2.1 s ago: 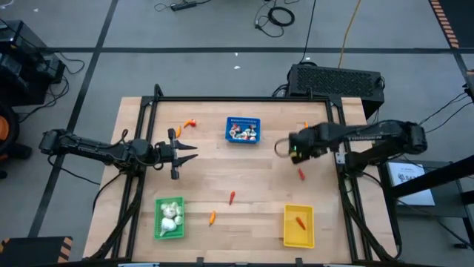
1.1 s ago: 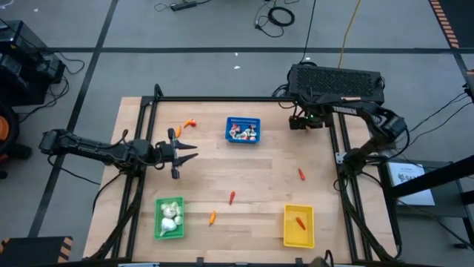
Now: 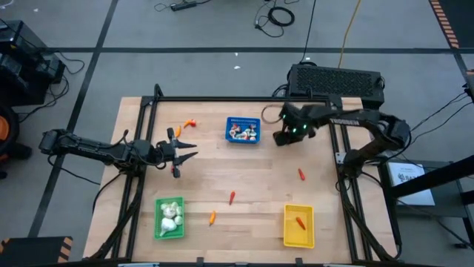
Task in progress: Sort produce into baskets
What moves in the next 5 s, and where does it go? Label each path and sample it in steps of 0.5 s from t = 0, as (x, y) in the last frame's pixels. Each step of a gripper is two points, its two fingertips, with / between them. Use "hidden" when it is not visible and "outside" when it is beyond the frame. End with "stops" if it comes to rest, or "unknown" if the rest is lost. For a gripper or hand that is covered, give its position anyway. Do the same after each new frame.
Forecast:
orange toy carrot: hidden (273, 193) hidden hidden (293, 225) stops
robot's left gripper: (197, 146)/(198, 152) (197, 146)/(198, 152) (197, 146)/(198, 152) (197, 146)/(198, 152) (197, 146)/(198, 152) (197, 146)/(198, 152) (194, 139)/(196, 144) (178, 134)/(182, 138) (173, 130)/(177, 133) (177, 132)/(180, 134) (179, 133)/(182, 135)
robot's right gripper: (286, 144)/(287, 143) (278, 195)/(278, 195) (293, 220)/(294, 220) (295, 224)/(301, 221) (277, 215)/(282, 211) (243, 185)/(245, 178) (216, 196)/(214, 188) (212, 179)/(211, 171) (220, 190)/(219, 182) (226, 201)/(224, 193) (226, 202)/(225, 194)

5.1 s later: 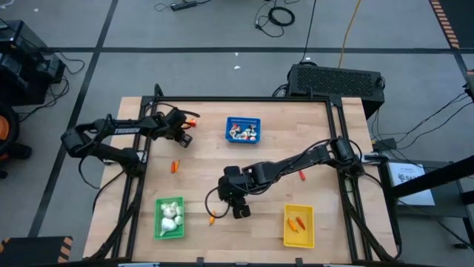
orange toy carrot: hidden (185, 131) (220, 173) (272, 210) hidden hidden hidden hidden hidden hidden (298, 241)
robot's left gripper: (179, 134)/(182, 135) (184, 143)/(185, 144) (220, 174)/(220, 175) (270, 210)/(270, 211) (295, 226)/(294, 228) (295, 224)/(293, 230) (291, 210)/(289, 217) (250, 166)/(248, 173) (204, 125)/(204, 132) (192, 121)/(192, 127) (194, 120)/(194, 125)
robot's right gripper: (227, 201)/(226, 194) (245, 206)/(245, 198) (270, 211)/(272, 202) (293, 203)/(297, 194) (294, 204)/(298, 195) (292, 202)/(297, 193) (292, 201)/(297, 193) (289, 196)/(294, 188) (288, 192)/(292, 184) (285, 187)/(289, 179) (284, 187)/(288, 179)

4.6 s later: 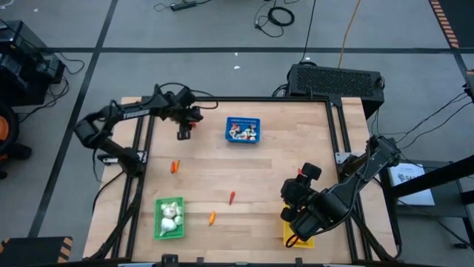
red-capped toy mushroom: (193, 123) (193, 123) hidden hidden (239, 128) stops
robot's left gripper: (192, 121)/(192, 127) (193, 120)/(193, 126) (194, 121)/(194, 122) (228, 129)/(228, 131) (238, 128)/(238, 130) (237, 124)/(237, 129) (209, 120)/(210, 126) (185, 126)/(186, 132) (180, 125)/(183, 129) (183, 126)/(186, 130) (167, 150)/(171, 154)
robot's right gripper: (285, 187)/(289, 179) (284, 187)/(288, 179) (284, 186)/(287, 177) (283, 186)/(287, 178) (281, 188)/(285, 180) (280, 189)/(284, 180) (275, 188)/(278, 179) (237, 198)/(235, 190) (232, 194)/(229, 187) (226, 195)/(223, 188) (228, 195)/(225, 188)

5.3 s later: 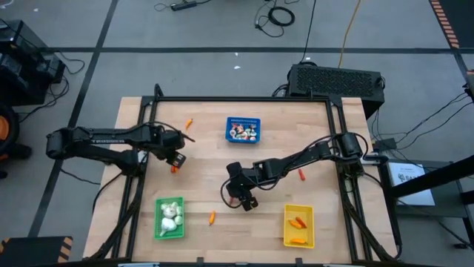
orange toy carrot: (177, 166) (177, 166) hidden hidden hidden hidden hidden hidden (290, 225) stops
robot's left gripper: (169, 156)/(174, 159) (176, 161)/(180, 164) (175, 162)/(180, 165) (177, 163)/(181, 166) (189, 161)/(190, 162) (235, 178)/(235, 179) (278, 207)/(278, 208) (298, 217)/(298, 218) (298, 219)/(297, 224) (262, 192)/(260, 199) (218, 149)/(218, 156)
robot's right gripper: (231, 196)/(228, 188) (233, 195)/(230, 188) (233, 195)/(230, 188) (236, 195)/(233, 188) (246, 193)/(245, 186) (280, 184)/(282, 176) (302, 191)/(306, 184) (312, 192)/(316, 184) (308, 189)/(312, 181) (306, 187)/(310, 180) (283, 189)/(286, 181)

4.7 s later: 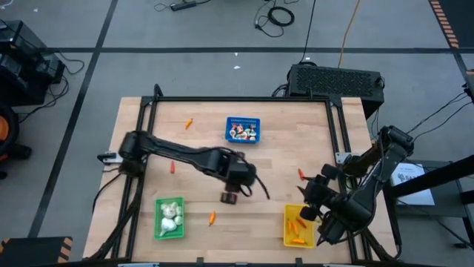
orange toy carrot: (188, 124) hidden hidden hidden hidden hidden hidden (246, 191) (274, 209) (297, 223) (295, 222)
robot's left gripper: (242, 177)/(241, 184) (199, 131)/(201, 138) (179, 115)/(184, 118) (185, 120)/(189, 123) (186, 124)/(190, 126) (189, 125)/(189, 125) (201, 140)/(202, 140) (246, 190)/(245, 190) (284, 223)/(284, 224) (296, 225)/(296, 226) (295, 220)/(293, 227)
robot's right gripper: (299, 185)/(304, 177) (268, 198)/(269, 189) (252, 202)/(252, 193) (253, 201)/(252, 193) (254, 196)/(253, 187) (255, 195)/(255, 187) (256, 198)/(256, 190) (273, 200)/(275, 193) (289, 203)/(291, 197) (297, 199)/(299, 193) (298, 194)/(300, 187)

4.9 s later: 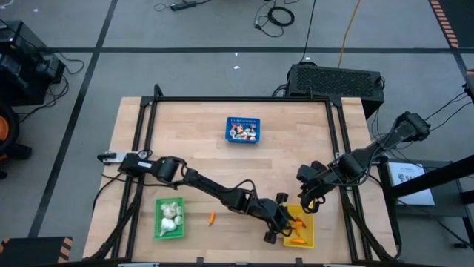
robot's left gripper: (296, 221)/(295, 228) (250, 183)/(248, 190) (192, 142)/(195, 148) (189, 136)/(192, 142) (191, 139)/(194, 146) (191, 141)/(194, 147) (191, 141)/(194, 147) (191, 141)/(194, 147) (191, 141)/(194, 147) (193, 142)/(196, 148) (194, 144)/(196, 150)
robot's right gripper: (298, 196)/(301, 190) (289, 187)/(290, 179) (247, 201)/(244, 192) (233, 206)/(229, 199) (233, 203)/(228, 197) (232, 199)/(229, 195) (231, 195)/(230, 194) (258, 194)/(258, 193) (280, 216)/(279, 215) (292, 223)/(292, 222) (298, 222)/(299, 220)

